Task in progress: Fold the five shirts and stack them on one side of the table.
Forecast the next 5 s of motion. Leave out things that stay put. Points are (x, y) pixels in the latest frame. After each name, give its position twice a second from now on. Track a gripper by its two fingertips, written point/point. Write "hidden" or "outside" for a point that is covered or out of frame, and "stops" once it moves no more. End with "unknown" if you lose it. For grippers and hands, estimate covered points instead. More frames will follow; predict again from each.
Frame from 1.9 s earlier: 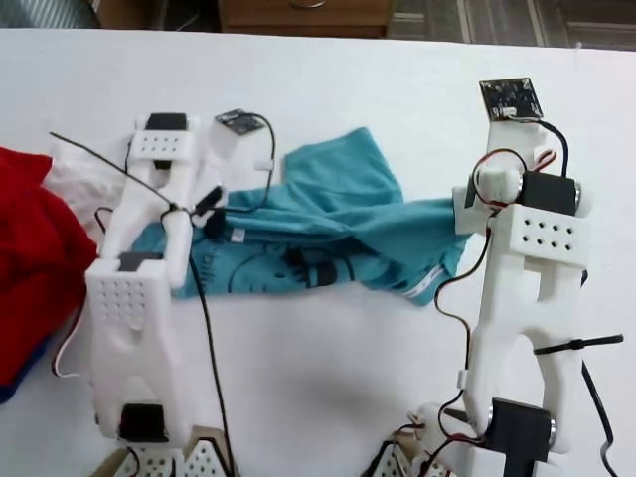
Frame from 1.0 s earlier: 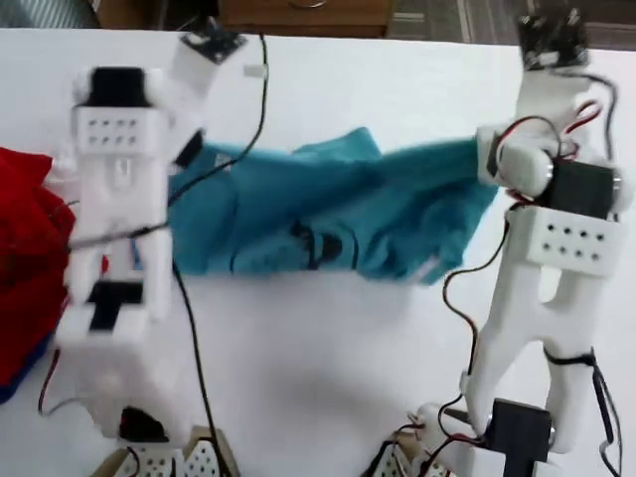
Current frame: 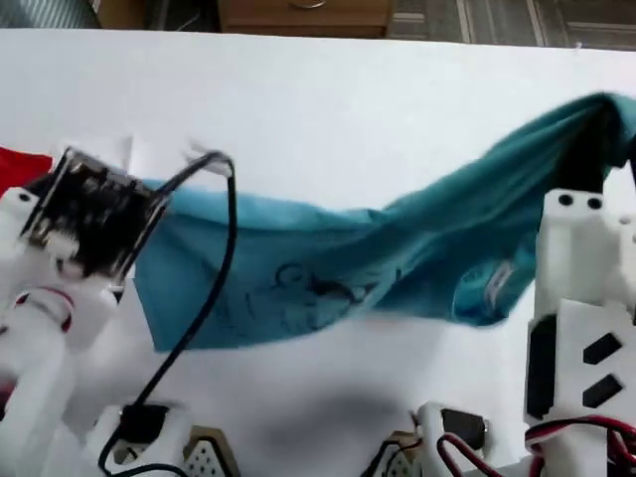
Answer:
teal printed T-shirt: (378, 254) (361, 287) (344, 282) (327, 252) (314, 228) (317, 223) (320, 219) (322, 221) (321, 232) (320, 240) (319, 243)
left gripper: (78, 178)/(70, 173) (78, 215)/(71, 209) (97, 206)/(91, 200) (130, 164)/(123, 159) (158, 132)/(150, 128) (170, 134)/(162, 130) (181, 136)/(174, 132) (185, 156)/(178, 152) (178, 203)/(171, 199) (172, 243)/(165, 239) (169, 262)/(161, 258)
right gripper: (603, 102)/(613, 105) (616, 200)/(625, 203) (585, 198)/(594, 201) (524, 130)/(533, 131) (474, 78)/(483, 78) (467, 89)/(476, 90) (461, 100)/(469, 101) (457, 128)/(465, 129) (456, 181)/(464, 182) (451, 237)/(459, 237) (440, 278)/(448, 278)

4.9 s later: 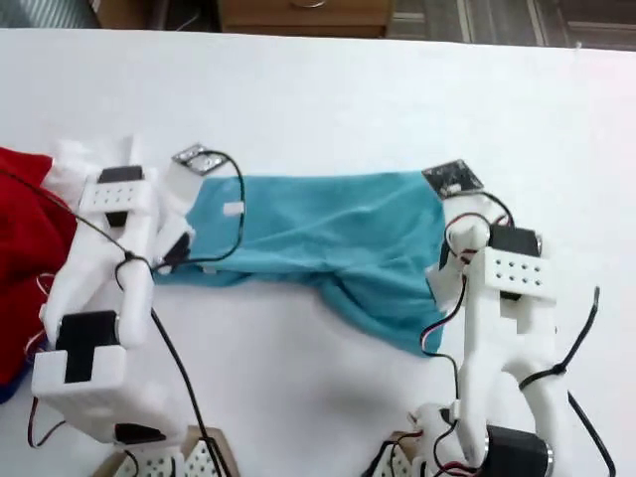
left gripper: (167, 268)/(160, 264) (178, 238)/(167, 233) (190, 207)/(174, 202) (191, 186)/(174, 180) (178, 179)/(163, 174) (165, 172)/(152, 168) (160, 202)/(149, 197) (160, 230)/(151, 225) (163, 251)/(153, 246) (165, 272)/(156, 268) (166, 280)/(157, 276)
right gripper: (442, 285)/(450, 285) (432, 250)/(441, 249) (422, 214)/(431, 213) (420, 191)/(430, 190) (432, 187)/(442, 186) (445, 183)/(455, 182) (450, 188)/(460, 187) (434, 216)/(443, 215) (404, 258)/(413, 256) (374, 300)/(383, 297) (360, 310)/(369, 306)

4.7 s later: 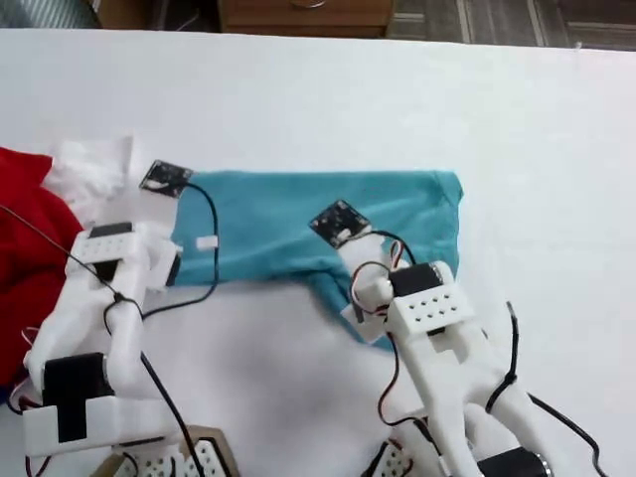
teal printed T-shirt: (318, 241) (318, 241) (318, 241) (318, 241) (318, 241) (315, 236) (312, 231) (309, 227) stops
right gripper: (362, 317)/(371, 313) (359, 306)/(368, 302) (356, 295)/(365, 291) (358, 307)/(369, 303) (344, 342)/(366, 339) (354, 299)/(371, 296) (364, 255)/(376, 252) (373, 221)/(381, 218) (382, 224)/(390, 221) (391, 227)/(399, 224) (346, 235)/(354, 232)

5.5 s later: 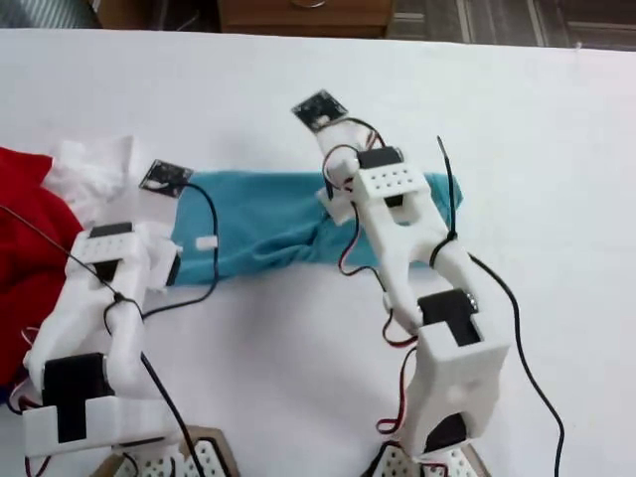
left gripper: (166, 280)/(157, 276) (166, 280)/(157, 276) (166, 280)/(157, 276) (166, 280)/(157, 276) (166, 280)/(157, 276) (166, 280)/(157, 276) (165, 280)/(156, 276) (162, 277)/(150, 272) (163, 252)/(137, 245) (168, 234)/(130, 224) (183, 237)/(146, 228)
right gripper: (333, 204)/(341, 201) (365, 201)/(373, 198) (349, 200)/(357, 197) (343, 187)/(352, 184) (390, 224)/(399, 221) (431, 242)/(440, 240) (484, 280)/(493, 282) (472, 320)/(481, 323) stops

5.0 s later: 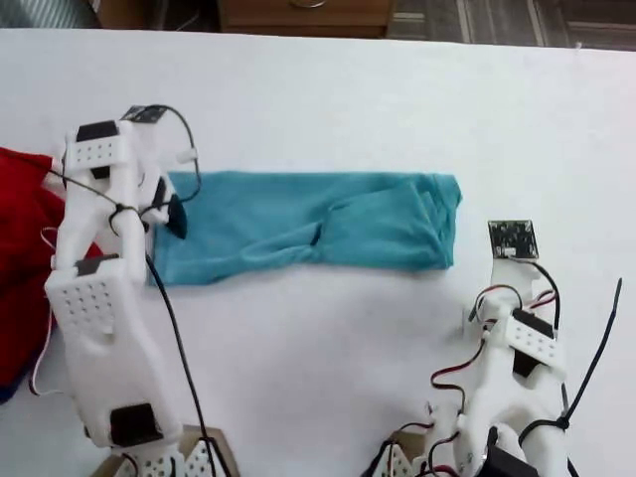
teal printed T-shirt: (306, 223) (306, 223) (280, 216) (297, 215) (318, 215) (336, 215) (333, 219) stops
left gripper: (183, 237)/(146, 228) (182, 236)/(149, 225) (155, 215)/(148, 211) (232, 204)/(225, 200) (308, 199)/(300, 195) (367, 204)/(360, 199) (395, 202)/(378, 194) (336, 197)/(323, 190) (346, 206)/(334, 199) (356, 215)/(345, 208) (367, 225)/(356, 218)

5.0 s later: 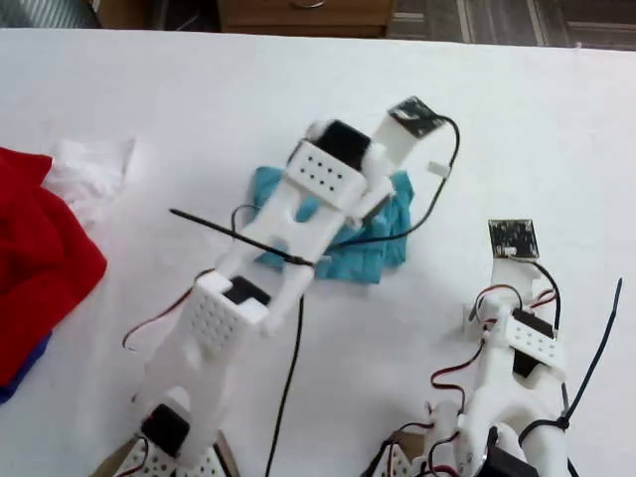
left gripper: (367, 225)/(356, 218) (363, 250)/(353, 243) (359, 275)/(351, 269) (365, 219)/(356, 213) (372, 193)/(363, 187) (337, 180)/(328, 175) (302, 168)/(292, 162) (267, 155)/(257, 150) (186, 173)/(171, 169) (140, 288)/(130, 285) (144, 290)/(134, 287)
right gripper: (472, 320)/(481, 323) (472, 320)/(481, 323) (472, 320)/(481, 323) (472, 320)/(481, 323) (472, 320)/(481, 323) (473, 315)/(482, 318) (474, 311)/(483, 314) (475, 306)/(484, 309) (450, 232)/(460, 233) (405, 200)/(415, 199) (381, 211)/(394, 207)

